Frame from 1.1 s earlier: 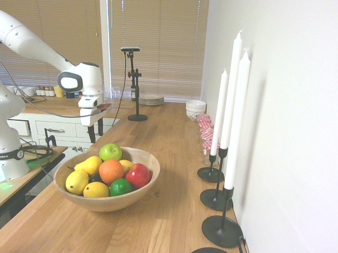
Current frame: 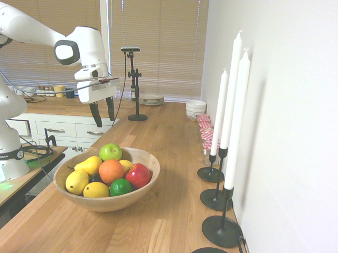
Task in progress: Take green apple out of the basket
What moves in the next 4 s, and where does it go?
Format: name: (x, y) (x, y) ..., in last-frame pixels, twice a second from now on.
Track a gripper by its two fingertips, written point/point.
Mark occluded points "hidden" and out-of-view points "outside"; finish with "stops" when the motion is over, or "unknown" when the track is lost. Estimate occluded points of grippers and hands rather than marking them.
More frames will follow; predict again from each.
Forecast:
green apple: (110, 153) (110, 153) (110, 153) (110, 154) (108, 156) (109, 150) (113, 143) (120, 139) (127, 136)
gripper: (100, 127)/(112, 121) (84, 140)/(102, 132) (97, 148)/(114, 139) (102, 159)/(116, 150) (101, 165)/(115, 155) (102, 158)/(115, 147) (107, 150)/(118, 138) (115, 145)/(124, 135) (124, 141)/(130, 133)

